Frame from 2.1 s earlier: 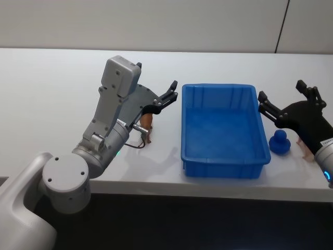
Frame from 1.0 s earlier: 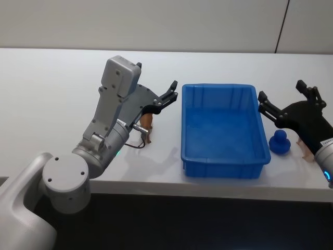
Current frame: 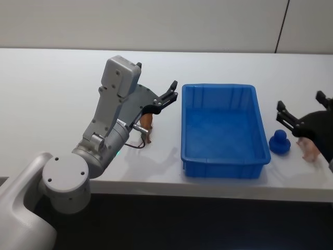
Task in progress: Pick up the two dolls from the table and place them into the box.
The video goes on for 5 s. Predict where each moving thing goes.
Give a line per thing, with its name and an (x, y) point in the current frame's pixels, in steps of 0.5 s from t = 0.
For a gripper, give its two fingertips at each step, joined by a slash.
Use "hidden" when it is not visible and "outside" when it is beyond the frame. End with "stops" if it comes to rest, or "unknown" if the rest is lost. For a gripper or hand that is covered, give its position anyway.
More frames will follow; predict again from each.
pink toy pig: (309, 140) (309, 140) (309, 140) (308, 140) (308, 140) (309, 128) (302, 106) (274, 105) (236, 135) (210, 152) (210, 152)
robot's right gripper: (280, 107)/(317, 98) (297, 127)/outside (303, 147)/outside (301, 153)/(331, 149) (301, 153)/(316, 151) (303, 143)/(315, 142) (298, 122)/(310, 119) (270, 106)/(282, 101) (236, 104)/(252, 96) (225, 106)/(254, 92) (242, 109)/(273, 96)

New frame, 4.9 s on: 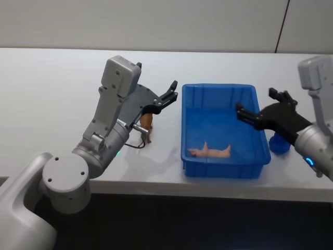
blue toy duck: (280, 143) (280, 143) (280, 143) (280, 142) (282, 141) (282, 133) (280, 114) (262, 98) (230, 114) (212, 137) (211, 139)
robot's right gripper: (237, 107)/(268, 94) (261, 116)/(293, 105) (271, 130)/(301, 120) (267, 147)/(297, 136) (272, 146)/(294, 139) (277, 143)/(291, 140) (279, 124)/(290, 121) (261, 98)/(270, 95) (230, 106)/(250, 96) (232, 102)/(261, 88) (255, 98)/(287, 85)

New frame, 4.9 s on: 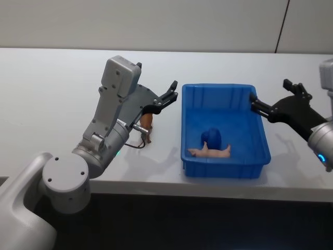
brown toy lion: (146, 120) (146, 120) (146, 120) (146, 120) (146, 120) (146, 118) (149, 112) (151, 105) (165, 102) (197, 105) (229, 107)
robot's left gripper: (136, 66)/(170, 83) (131, 73)/(164, 90) (119, 93)/(152, 106) (119, 108)/(150, 120) (123, 112)/(152, 124) (127, 114)/(154, 128) (133, 118)/(150, 127) (140, 118)/(147, 123) (151, 90)/(158, 95) (183, 68)/(190, 74) (201, 62)/(217, 78)
robot's right gripper: (252, 98)/(283, 86) (263, 97)/(295, 85) (266, 97)/(298, 85) stops

